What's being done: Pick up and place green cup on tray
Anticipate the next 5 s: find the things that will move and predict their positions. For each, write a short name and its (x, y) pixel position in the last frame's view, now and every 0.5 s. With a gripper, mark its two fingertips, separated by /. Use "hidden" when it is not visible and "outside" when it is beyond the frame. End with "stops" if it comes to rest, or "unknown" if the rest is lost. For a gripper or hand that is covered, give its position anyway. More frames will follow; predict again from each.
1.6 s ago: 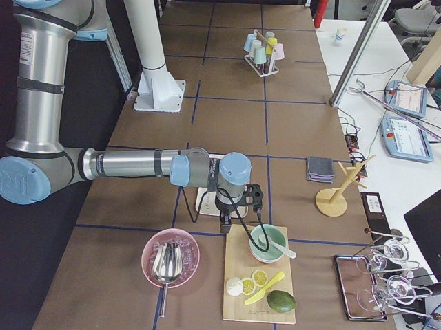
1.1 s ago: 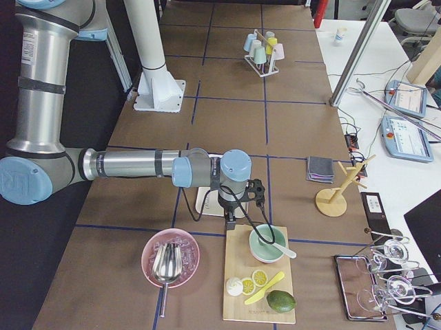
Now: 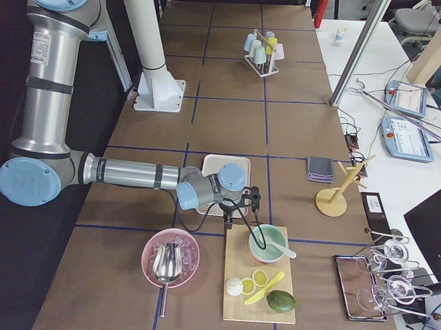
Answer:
cream rectangular tray: (224, 185) (224, 185) (224, 185) (224, 185) (224, 185) (224, 183) (223, 181) (224, 174) (228, 146) (233, 117) (233, 104)
robot's right gripper: (227, 202)/(227, 224) (222, 203)/(221, 223) (222, 204)/(221, 224) (220, 208)/(220, 225) (220, 210)/(219, 223) (219, 210)/(218, 222) (218, 215)/(218, 217) (223, 203)/(223, 204) (231, 172)/(231, 173) (233, 135)/(233, 136) (230, 118)/(230, 119)

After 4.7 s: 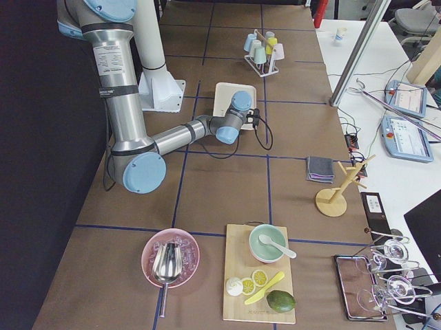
robot's left gripper: outside/(241, 1) outside/(241, 1) outside/(241, 1) outside/(241, 1) outside/(242, 1) outside (253, 6)/(247, 10) (255, 23)/(245, 28) (253, 40)/(241, 46) (255, 46)/(242, 53) (261, 51)/(247, 55)
robot's right gripper: (232, 127)/(232, 128) (229, 117)/(229, 118) (227, 115)/(227, 116) (227, 115)/(227, 116) (229, 109)/(228, 118) (236, 106)/(234, 121) (239, 121)/(237, 137) (238, 132)/(236, 148) (236, 142)/(234, 159) (231, 161)/(231, 180) (227, 172)/(227, 191)

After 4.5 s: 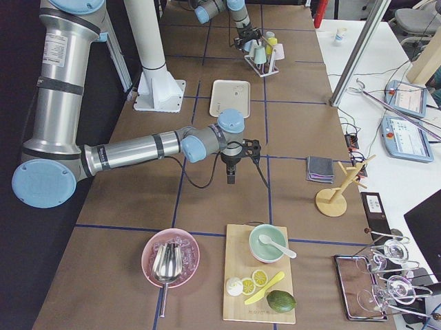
robot's left gripper: (256, 47)/(242, 54) (261, 52)/(247, 55) (260, 56)/(247, 56) (263, 57)/(250, 57) (262, 59)/(249, 59) (262, 60)/(249, 60) (262, 61)/(249, 60) (262, 61)/(250, 61) stops
robot's right gripper: (231, 163)/(231, 182) (227, 172)/(227, 191) (225, 173)/(225, 193) (224, 173)/(224, 193) (223, 174)/(223, 194) stops

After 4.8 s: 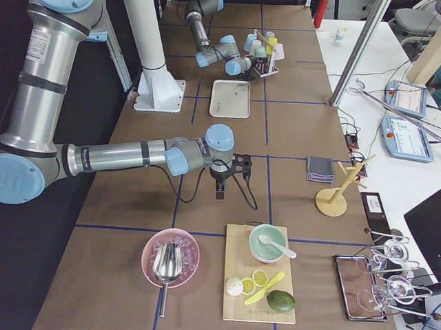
pale green cup: (260, 55) (260, 50) (260, 45) (259, 46) (256, 50) (253, 53) (252, 64) (247, 73) (240, 80) (236, 85) (233, 89)
robot's left gripper: (264, 60)/(252, 60) (264, 59)/(255, 59) (264, 54)/(255, 53) (263, 45)/(253, 46) (260, 40)/(251, 42) (257, 52)/(248, 59) (257, 65)/(249, 71) (251, 76)/(244, 80) (243, 81)/(235, 84) (239, 86)/(231, 90) (237, 89)/(229, 93)

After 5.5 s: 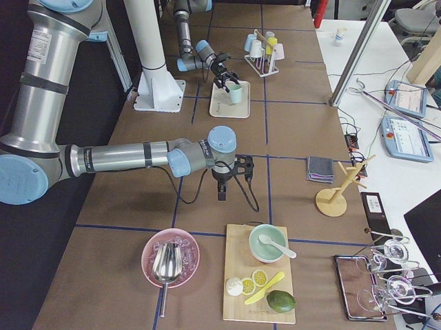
pale green cup: (235, 93) (242, 99) stops
robot's left gripper: (238, 89)/(228, 93) (238, 88)/(227, 93) (240, 86)/(229, 92) (248, 75)/(237, 83) (264, 63)/(254, 72) (269, 44)/(264, 52) (264, 21)/(261, 27) (261, 1)/(259, 7) outside outside outside
robot's right gripper: (223, 177)/(222, 197) (223, 177)/(222, 197) (223, 179)/(222, 199) (223, 180)/(222, 200) (224, 181)/(222, 201) (224, 181)/(222, 201) (224, 181)/(222, 202) (225, 184)/(222, 205) (225, 191)/(222, 213) (226, 194)/(225, 217) (233, 198)/(234, 222)

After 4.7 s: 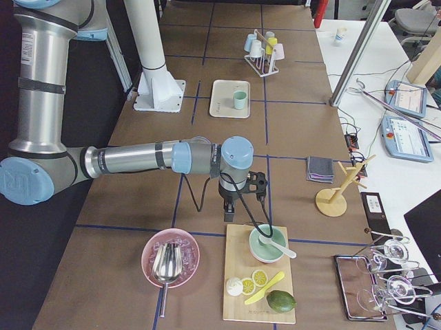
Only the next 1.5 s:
robot's right gripper: (228, 195)/(228, 218) (236, 200)/(236, 223) (240, 201)/(241, 224) (241, 202)/(242, 226)

